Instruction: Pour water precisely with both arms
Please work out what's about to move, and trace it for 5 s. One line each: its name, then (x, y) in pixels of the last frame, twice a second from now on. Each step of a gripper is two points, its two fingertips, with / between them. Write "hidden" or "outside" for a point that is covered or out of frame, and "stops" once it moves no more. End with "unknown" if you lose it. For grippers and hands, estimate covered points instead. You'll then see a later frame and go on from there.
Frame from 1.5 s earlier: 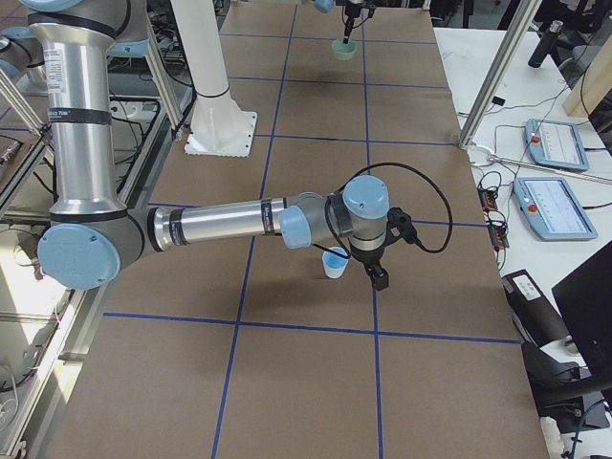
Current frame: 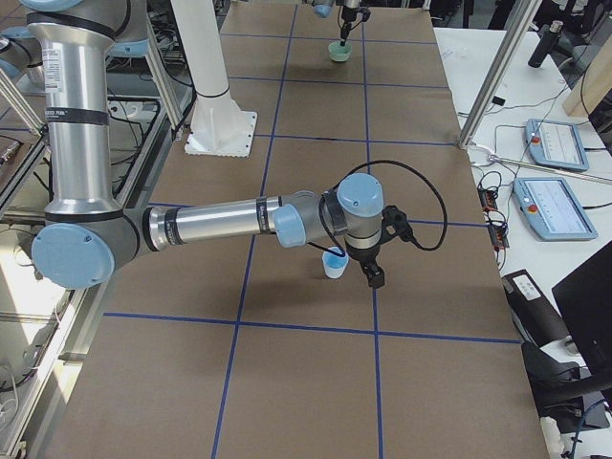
robot's left gripper: (342, 48)/(342, 48) (345, 45)/(342, 49) (354, 28)/(350, 32) (359, 0)/(355, 9) outside stops
robot's right gripper: (356, 255)/(373, 283) (355, 256)/(372, 284) (357, 255)/(373, 283) (357, 256)/(373, 284) (357, 257)/(372, 285) (358, 255)/(371, 284) (358, 258)/(369, 288) (355, 264)/(365, 295) (350, 270)/(360, 301) stops

